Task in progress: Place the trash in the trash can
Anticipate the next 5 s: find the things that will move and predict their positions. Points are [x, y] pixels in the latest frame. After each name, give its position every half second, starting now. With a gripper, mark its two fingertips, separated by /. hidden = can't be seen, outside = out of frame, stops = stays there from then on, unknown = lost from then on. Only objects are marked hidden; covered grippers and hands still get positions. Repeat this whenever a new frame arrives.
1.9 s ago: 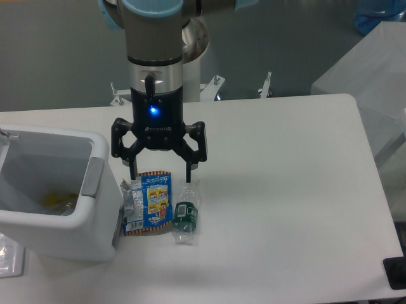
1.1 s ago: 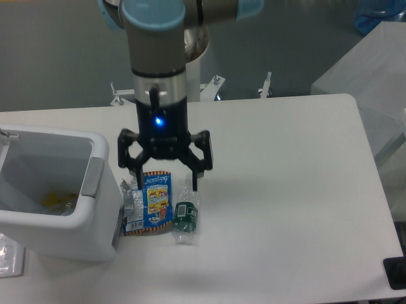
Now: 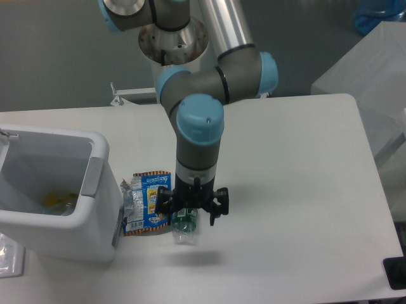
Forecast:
clear plastic bottle with green label: [186, 213] [186, 213] [186, 213] [186, 213] [185, 213] [185, 213] [186, 212] [188, 215] [189, 214] [213, 211] [194, 200]
gripper: [209, 223]/[170, 222] [211, 224]/[175, 221] [207, 230]/[171, 224] [203, 234]/[169, 228] [203, 234]/[169, 228] [200, 234]/[169, 229] [198, 235]/[175, 231] [201, 237]/[178, 233] [199, 236]/[180, 233] [225, 234]/[201, 232] [235, 215]/[201, 217]

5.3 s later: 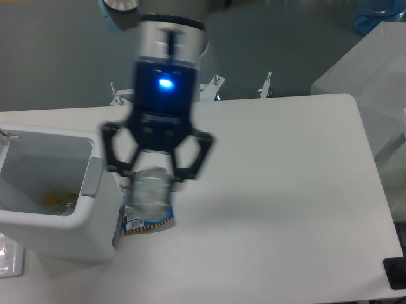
clear plastic bottle with green label: [153, 187] [51, 181] [44, 188] [58, 197] [74, 193] stops
gripper: [171, 209]/[135, 206] [61, 199]/[28, 191] [25, 196]/outside [38, 186]/outside [136, 190]/[81, 182] [215, 207]/[173, 205] [207, 221]/[171, 209] [191, 226]/[160, 211] [176, 222]/[147, 206] [174, 221]/[147, 207] [164, 218]/[154, 213]

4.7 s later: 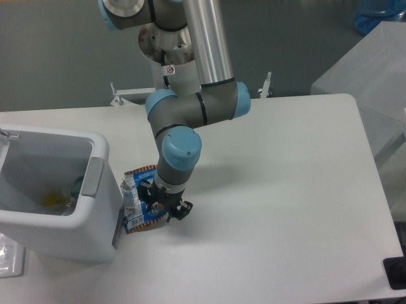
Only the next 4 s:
blue snack wrapper: [144, 199] [141, 196] [160, 215] [174, 225] [157, 204] [98, 168] [44, 152] [38, 161] [38, 172]
gripper: [170, 220]/[149, 209] [161, 216]/[158, 214] [162, 214]/[162, 214] [201, 220]/[201, 220] [188, 178]/[188, 178] [130, 116]/[130, 116] [62, 126]/[62, 126] [41, 146]/[41, 146] [68, 162]/[27, 131]

